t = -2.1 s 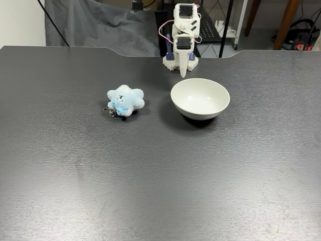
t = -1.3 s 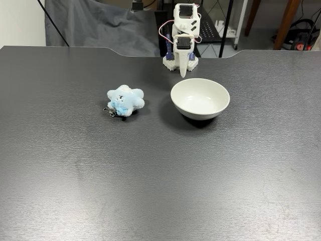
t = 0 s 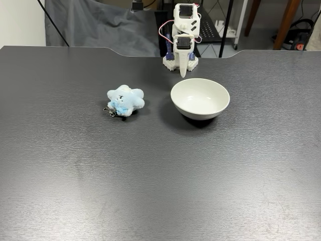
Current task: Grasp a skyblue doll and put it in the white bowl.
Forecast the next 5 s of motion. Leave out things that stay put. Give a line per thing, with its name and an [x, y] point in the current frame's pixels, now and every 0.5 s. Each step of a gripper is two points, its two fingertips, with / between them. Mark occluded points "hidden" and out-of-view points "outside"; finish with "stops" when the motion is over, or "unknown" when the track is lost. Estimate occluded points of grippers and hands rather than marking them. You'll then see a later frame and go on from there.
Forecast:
gripper: [183, 78]/[183, 78] [183, 78]/[183, 78] [186, 45]/[186, 45] [189, 13]/[189, 13] [155, 37]/[155, 37] [134, 56]/[134, 56] [131, 69]/[131, 69] [124, 69]/[124, 69] [127, 81]/[127, 81] [127, 81]/[124, 83] [127, 76]/[104, 94]

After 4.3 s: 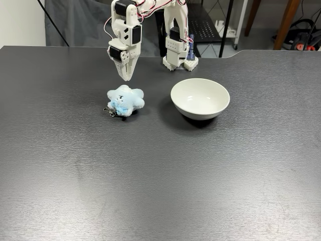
sky-blue plush doll keychain: [125, 100] [125, 100] [125, 100] [125, 100] [126, 100] [126, 99] [120, 72] [146, 42] [204, 26] [208, 59] [207, 68]
gripper: [127, 81]/[127, 81] [127, 78]/[107, 93] [131, 84]/[110, 109] [133, 90]/[114, 118] [131, 95]/[112, 122] [129, 101]/[120, 112] [118, 82]/[112, 85] [141, 53]/[137, 54] [197, 41]/[203, 39] [202, 68]/[208, 72] [199, 79]/[205, 85]

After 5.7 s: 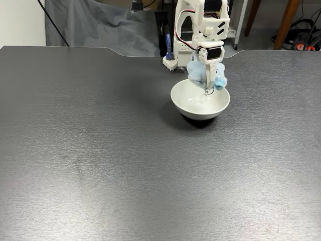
sky-blue plush doll keychain: [207, 75] [201, 97] stops
gripper: [200, 82]/[208, 89] [200, 79]/[220, 96] [209, 43]/[229, 33] outside outside [186, 14]/[186, 14] [183, 61]/[183, 61] [182, 76]/[182, 76] stops

